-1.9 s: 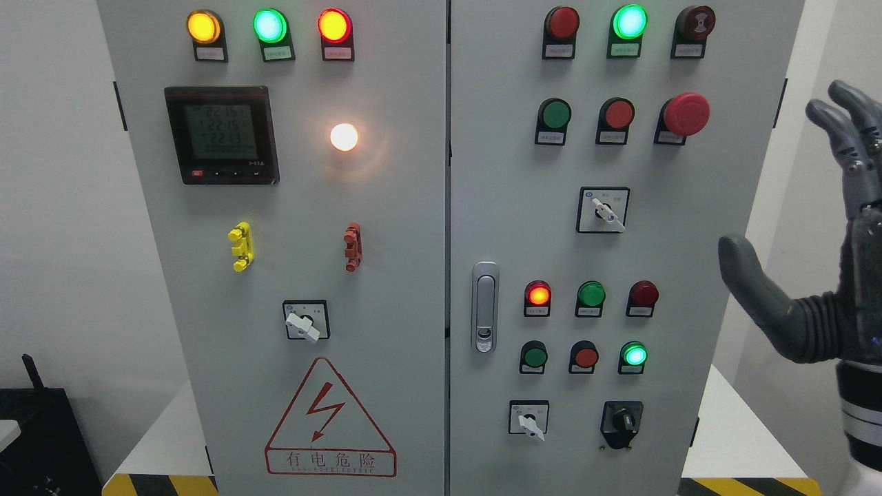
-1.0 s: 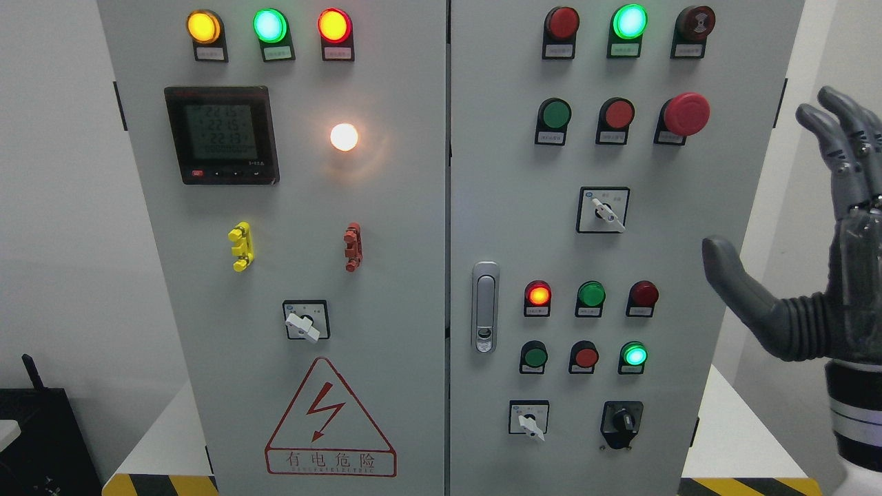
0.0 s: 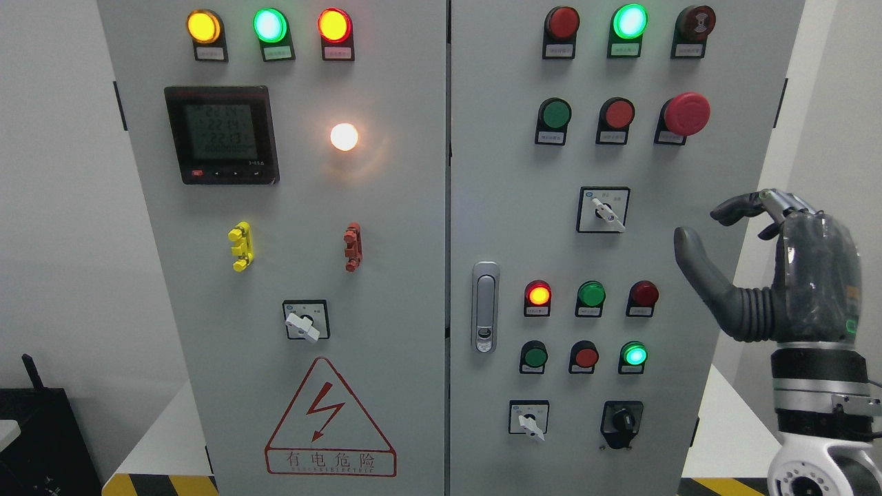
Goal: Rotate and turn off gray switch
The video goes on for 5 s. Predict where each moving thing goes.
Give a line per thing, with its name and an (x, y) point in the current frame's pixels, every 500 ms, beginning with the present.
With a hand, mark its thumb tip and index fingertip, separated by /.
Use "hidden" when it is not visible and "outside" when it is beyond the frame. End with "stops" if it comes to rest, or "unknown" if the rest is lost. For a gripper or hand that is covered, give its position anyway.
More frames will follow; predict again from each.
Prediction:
dark gray robot hand: (684, 231)/(712, 215) (655, 231)/(688, 220) (627, 231)/(664, 224) (608, 227)/(645, 225) (601, 220)/(637, 220) (597, 220)/(631, 219) (595, 219)/(628, 219) (594, 218)/(626, 218) (591, 216)/(623, 219) stops

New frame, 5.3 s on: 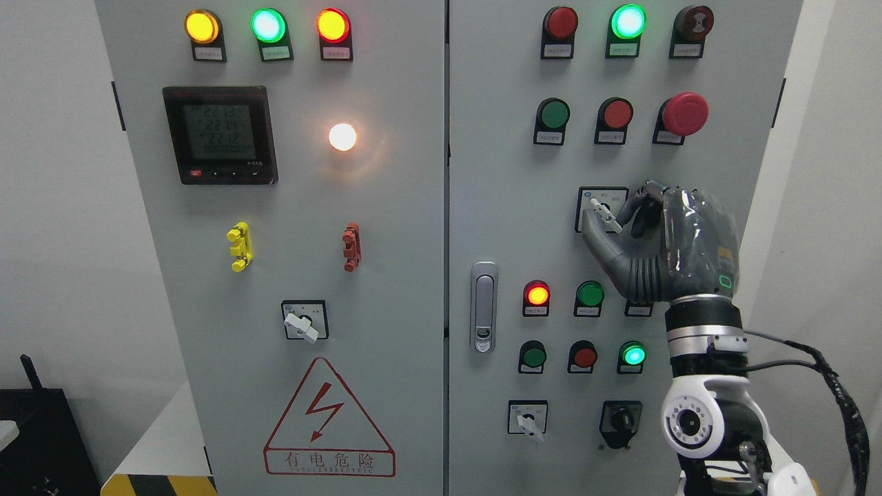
dark gray robot hand: (587, 212)/(617, 220) (586, 212)/(616, 220) (585, 212)/(614, 223) (582, 210)/(611, 224) (580, 209)/(608, 226) (578, 206)/(605, 228) (577, 204)/(602, 229) (576, 203)/(600, 231) (576, 205)/(600, 234) (582, 203)/(606, 232) (591, 200)/(611, 224)

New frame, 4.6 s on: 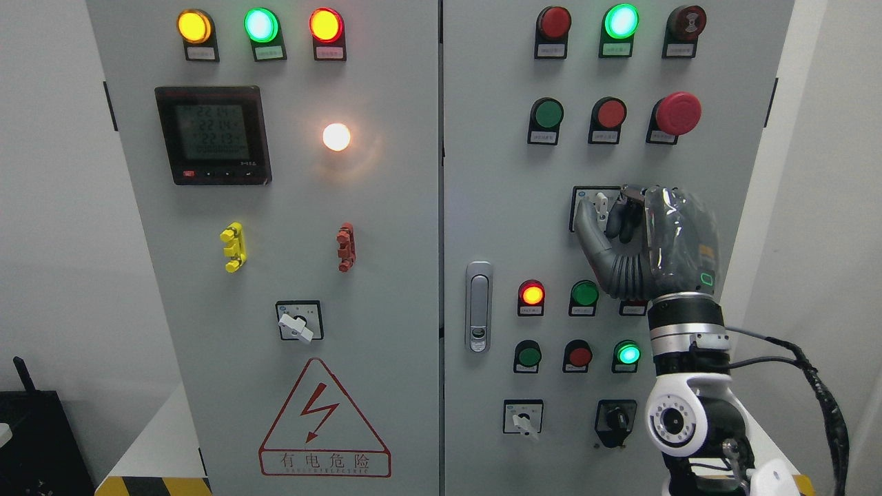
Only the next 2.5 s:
dark gray robot hand: (583, 203)/(608, 231) (593, 200)/(612, 222) (605, 217)/(622, 219) (615, 238)/(635, 213) (617, 270)/(661, 198) (618, 302)/(688, 183)

